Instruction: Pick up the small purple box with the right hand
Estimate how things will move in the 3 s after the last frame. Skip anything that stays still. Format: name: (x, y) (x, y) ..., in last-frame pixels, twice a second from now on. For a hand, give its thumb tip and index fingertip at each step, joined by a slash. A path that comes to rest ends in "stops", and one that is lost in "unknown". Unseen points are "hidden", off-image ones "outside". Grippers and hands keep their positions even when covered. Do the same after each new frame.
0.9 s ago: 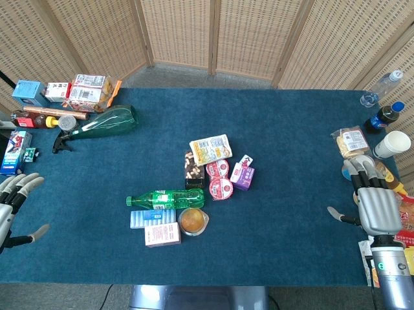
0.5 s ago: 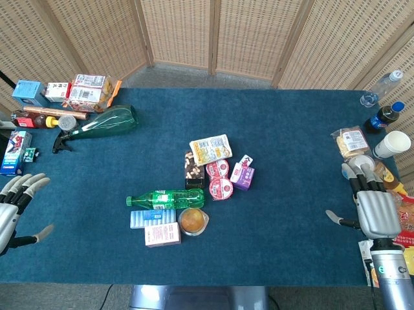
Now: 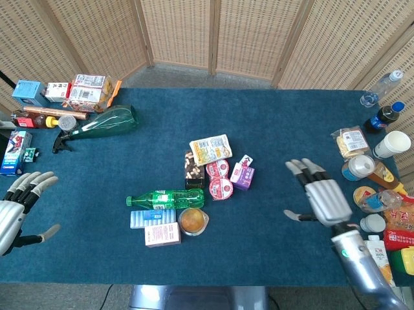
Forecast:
small purple box: (243, 175) (243, 175) (242, 175) (243, 175) (248, 174) (261, 162) (265, 160)
left robot hand: (59, 225)/(58, 178) (54, 226)/(52, 179) (52, 226)/(49, 179) (45, 228)/(41, 181) (42, 229)/(35, 182) (48, 229)/(43, 182) (49, 230)/(44, 183)
right robot hand: (285, 211)/(287, 163) (249, 199)/(245, 155) (243, 192)/(238, 153) (240, 191)/(236, 155) (245, 185)/(244, 158) (257, 175)/(258, 144) (261, 174)/(263, 139)

